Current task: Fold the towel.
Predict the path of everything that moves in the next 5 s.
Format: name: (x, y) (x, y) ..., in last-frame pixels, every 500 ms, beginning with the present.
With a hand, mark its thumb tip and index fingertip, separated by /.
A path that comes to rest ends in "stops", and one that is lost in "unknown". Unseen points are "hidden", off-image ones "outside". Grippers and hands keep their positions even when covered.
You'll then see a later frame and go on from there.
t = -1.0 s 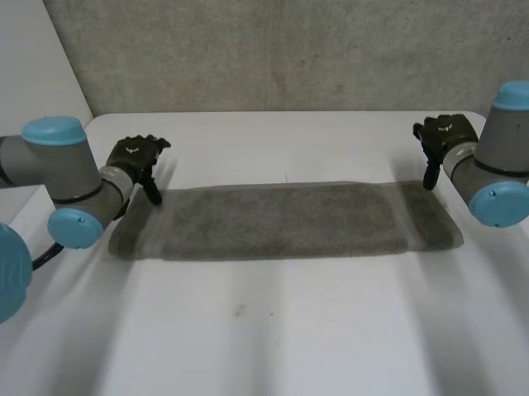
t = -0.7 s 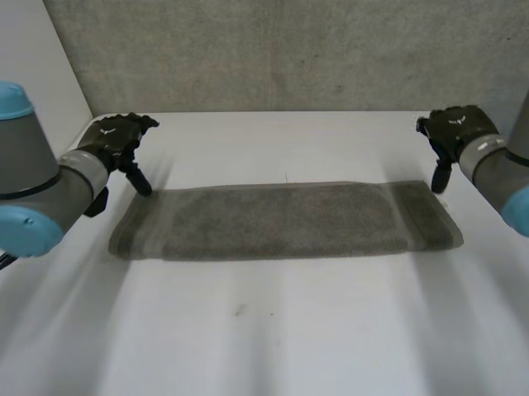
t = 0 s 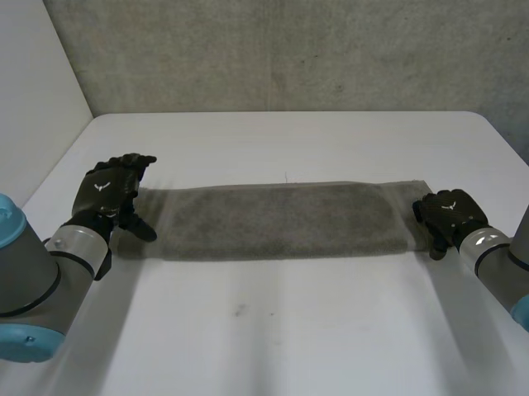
gray towel: (286, 221) (298, 220) (298, 220) (298, 220) (298, 220) (323, 225) (349, 232) (317, 233) (297, 234) (283, 235) (269, 237)
left hand: (153, 238)/(154, 159) (151, 238)/(153, 160) (151, 237)/(153, 158) (152, 237)/(154, 158) (153, 237)/(154, 158) (152, 236)/(154, 156) (140, 176)/(144, 79) (167, 178)/(174, 84) (183, 195)/(191, 105) (193, 211)/(202, 124) (200, 222)/(208, 138)
right hand: (435, 257)/(417, 213) (527, 245)/(518, 202) (492, 231)/(479, 179) (475, 229)/(463, 191) (457, 227)/(447, 202) (494, 230)/(483, 210) (465, 168)/(447, 143) (279, 244)/(250, 213) (254, 243)/(227, 212) (278, 213)/(257, 185) (287, 224)/(265, 168)

